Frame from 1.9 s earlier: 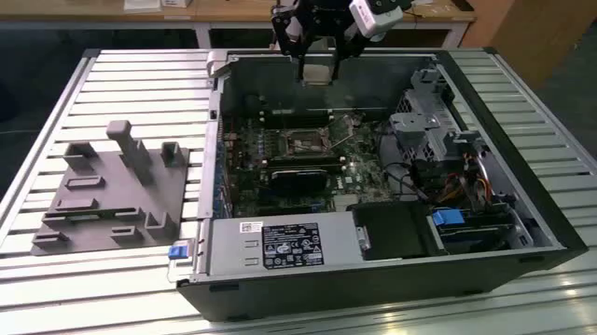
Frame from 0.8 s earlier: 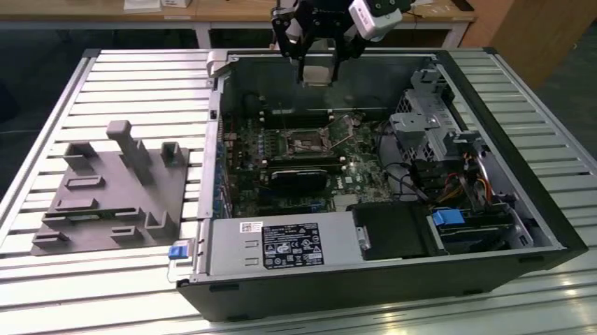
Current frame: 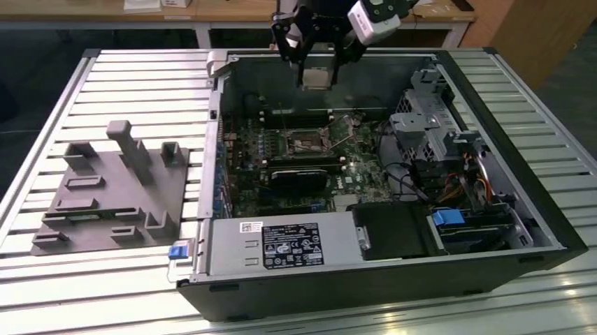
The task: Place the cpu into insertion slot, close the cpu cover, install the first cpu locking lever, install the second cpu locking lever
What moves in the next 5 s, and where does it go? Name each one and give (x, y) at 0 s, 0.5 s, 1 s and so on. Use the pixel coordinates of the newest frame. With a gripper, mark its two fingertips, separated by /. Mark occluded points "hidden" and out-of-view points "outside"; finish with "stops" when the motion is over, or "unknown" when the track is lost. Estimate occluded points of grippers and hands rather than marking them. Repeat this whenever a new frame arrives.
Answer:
gripper: (331, 81)/(303, 80) (331, 83)/(303, 82) (331, 85)/(303, 84) (332, 87)/(304, 84) (333, 89)/(305, 84) (333, 90)/(306, 84) (334, 91)/(307, 84) (334, 93)/(308, 84) stops

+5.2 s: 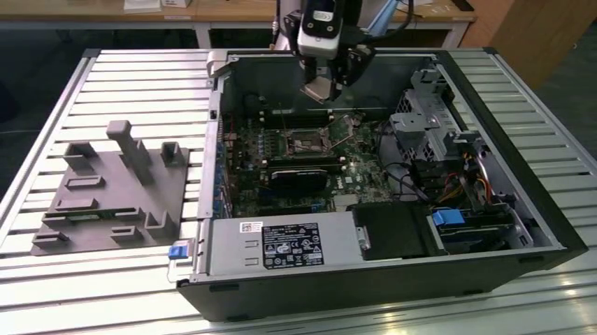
square silver CPU: (319, 89) (319, 90) (319, 92) (320, 93) (320, 95) (320, 98) (321, 100) (321, 101) (322, 104) (322, 107) (321, 110)
gripper: (335, 97)/(313, 84) (334, 98)/(315, 84) (334, 100)/(316, 84) (334, 102)/(318, 86) (333, 105)/(319, 88) (332, 108)/(320, 90) (331, 110)/(322, 92) (330, 113)/(323, 95) (328, 116)/(324, 97) (327, 118)/(325, 100) (325, 122)/(323, 103)

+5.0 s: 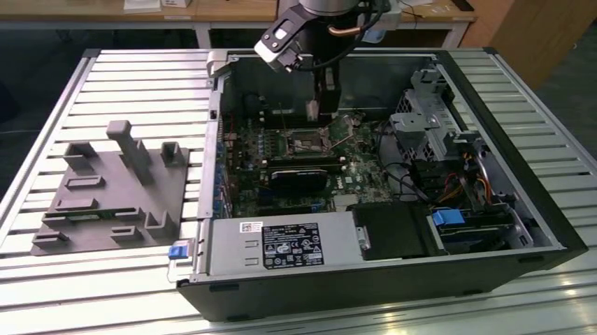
square silver CPU: (321, 110) (320, 113) (319, 116) (318, 119) (317, 122) (316, 125) (316, 128) (315, 131) (315, 133) stops
gripper: (325, 122)/(323, 103) (324, 125)/(322, 106) (324, 128)/(320, 109) (323, 131)/(319, 113) (323, 134)/(318, 115) (322, 137)/(317, 118) (321, 139)/(317, 121) (321, 142)/(316, 124) (320, 144)/(316, 126) stops

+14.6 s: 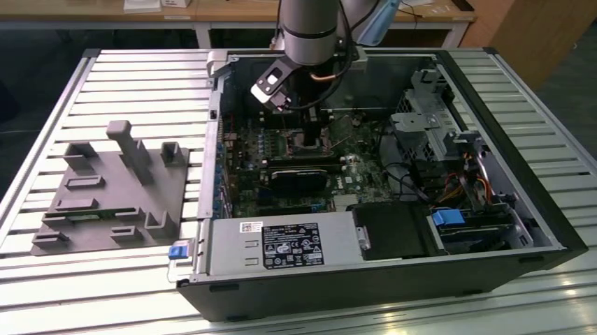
gripper: (311, 145)/(308, 126) (311, 141)/(308, 122) (311, 138)/(308, 119) (312, 135)/(309, 116) (312, 134)/(309, 114) (312, 134)/(309, 114) (312, 132)/(309, 118) (311, 128)/(310, 122) stops

